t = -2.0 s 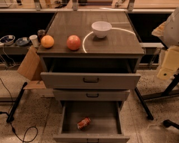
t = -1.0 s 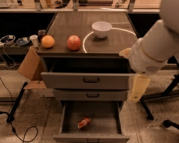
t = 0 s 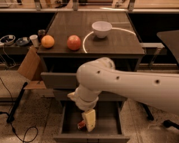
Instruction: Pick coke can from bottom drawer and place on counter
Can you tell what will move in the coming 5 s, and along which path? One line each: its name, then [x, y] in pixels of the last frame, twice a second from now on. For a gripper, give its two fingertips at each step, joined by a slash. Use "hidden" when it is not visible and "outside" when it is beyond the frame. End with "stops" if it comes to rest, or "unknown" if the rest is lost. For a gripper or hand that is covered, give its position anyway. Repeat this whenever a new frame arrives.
robot gripper with yellow fingers: [68, 96]/[90, 131] [65, 96]/[86, 130] [62, 97]/[83, 129] [58, 98]/[78, 127] [54, 100]/[73, 125] [56, 103]/[75, 124] [58, 106]/[78, 125] [60, 108]/[79, 125] [62, 111]/[81, 126] [65, 113]/[83, 127] [69, 116]/[86, 129]

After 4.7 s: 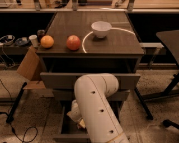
red coke can: [84, 123] [84, 123] [84, 123] [84, 124] hidden hidden hidden [84, 112] [87, 107] [92, 104] [97, 103]
robot gripper with yellow fingers: [67, 114]/[85, 128] [70, 117]/[86, 129] [72, 119]/[87, 129] [78, 121]/[87, 129] [82, 122]/[87, 127] [82, 120]/[86, 125] [81, 118]/[85, 124] [81, 112]/[85, 117] [84, 107]/[89, 113] [89, 104]/[94, 111] [93, 104]/[99, 111]

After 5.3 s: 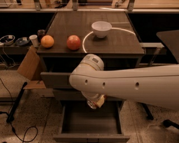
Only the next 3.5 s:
red coke can: [98, 99] [97, 89] [99, 77] [98, 63] [98, 50] [98, 41] stops
robot gripper with yellow fingers: [94, 100]/[100, 107] [94, 89]/[100, 98] [95, 77]/[101, 86] [93, 62]/[100, 72] [91, 47]/[99, 58] [90, 38]/[98, 49] stops

